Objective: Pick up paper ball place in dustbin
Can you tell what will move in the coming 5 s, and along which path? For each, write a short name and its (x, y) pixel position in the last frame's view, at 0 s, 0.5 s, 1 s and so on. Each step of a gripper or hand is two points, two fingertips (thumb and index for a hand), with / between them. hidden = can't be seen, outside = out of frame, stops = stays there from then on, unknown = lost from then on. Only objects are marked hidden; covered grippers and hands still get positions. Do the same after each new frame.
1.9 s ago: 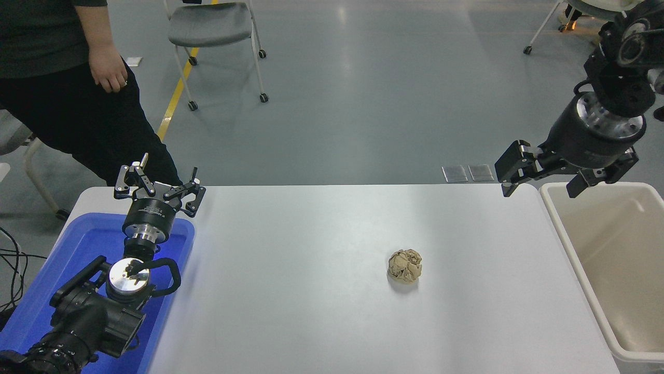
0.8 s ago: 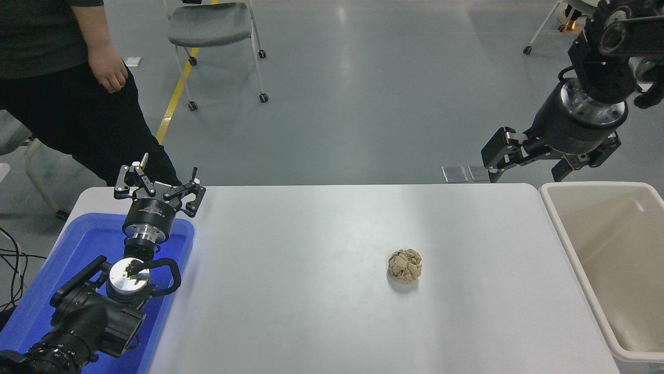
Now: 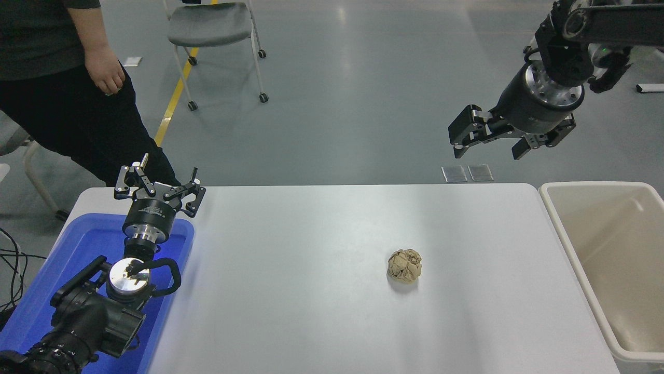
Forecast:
crumpled brown paper ball: (405, 266) (405, 266) (405, 266) (405, 266) (405, 266) (405, 266) (405, 266) (405, 266) (405, 266) (405, 266) (395, 245)
human hand: (123, 80)/(119, 89) (122, 80)/(118, 89) (122, 80)/(118, 89) (122, 80)/(118, 89) (78, 62)/(73, 72) (8, 33)/(2, 45) outside outside outside (155, 59)/(153, 72) (131, 71)/(127, 82)
robot's right gripper: (461, 151)/(515, 153) (441, 146)/(494, 146) (393, 195)/(439, 193) (397, 217)/(439, 220) (398, 235)/(437, 244) (395, 248)/(433, 259) (393, 252)/(430, 265) (393, 255)/(429, 269) (393, 254)/(424, 268) (410, 265)/(410, 265) (401, 240)/(401, 240)

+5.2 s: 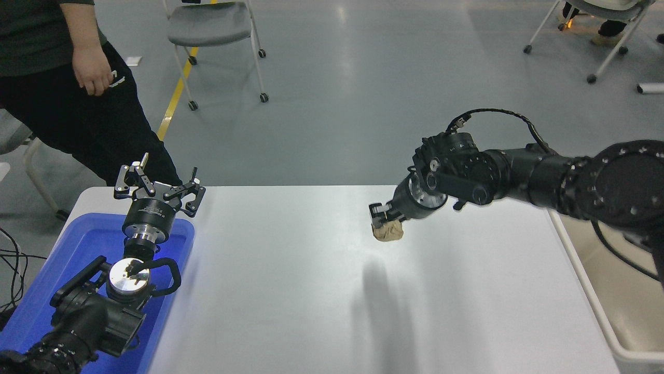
crumpled brown paper ball: (387, 228) (426, 162) (480, 80) (507, 83) (620, 153) (651, 194) hidden (657, 258) hidden hidden hidden
human hand: (111, 81)/(105, 90) (152, 61)/(148, 70) (173, 53)/(167, 63) (191, 55)/(186, 64) (173, 53)/(167, 63) (180, 49)/(176, 59) (181, 49)/(176, 58) (183, 39)/(178, 49) (180, 18)/(174, 29) outside outside
robot's right gripper: (388, 222)/(388, 222) (430, 149)/(430, 149) (481, 71)/(481, 71) (517, 75)/(517, 75) (624, 146)/(624, 146) outside outside (651, 255)/outside (638, 253)/outside (635, 181)/outside (644, 66)/(656, 109)

